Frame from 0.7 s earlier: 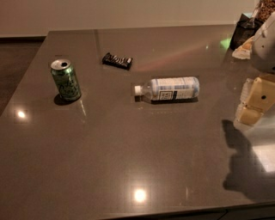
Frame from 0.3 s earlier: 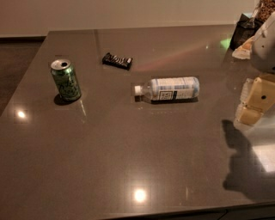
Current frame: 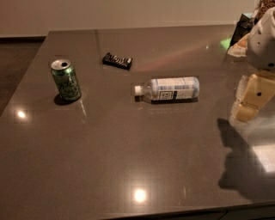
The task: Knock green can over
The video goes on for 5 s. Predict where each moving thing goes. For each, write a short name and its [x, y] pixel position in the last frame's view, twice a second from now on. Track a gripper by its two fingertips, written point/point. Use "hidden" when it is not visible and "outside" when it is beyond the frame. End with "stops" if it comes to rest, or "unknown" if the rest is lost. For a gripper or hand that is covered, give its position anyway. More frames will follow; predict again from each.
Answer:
robot gripper: [236, 125]/[229, 53] [203, 116]/[201, 46] [174, 109]/[179, 44] [147, 103]/[160, 44] [119, 97]/[141, 45] [102, 93]/[126, 46] [88, 90]/[112, 46] [77, 91]/[99, 48] [66, 92]/[86, 50] [58, 92]/[76, 53] [59, 88]/[73, 59]

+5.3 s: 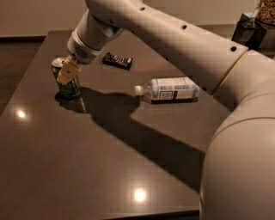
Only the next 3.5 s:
green can: [67, 78] [73, 73] [83, 67] [93, 69] [99, 73] [99, 77] [98, 80] [89, 86]
robot gripper: [61, 82]/[69, 68] [69, 77]/[76, 63] [81, 70]/[85, 58] [91, 73]/[93, 60] [99, 77]/[98, 64] [99, 82]/[98, 68] [98, 86]/[97, 72] [100, 95]/[95, 69]

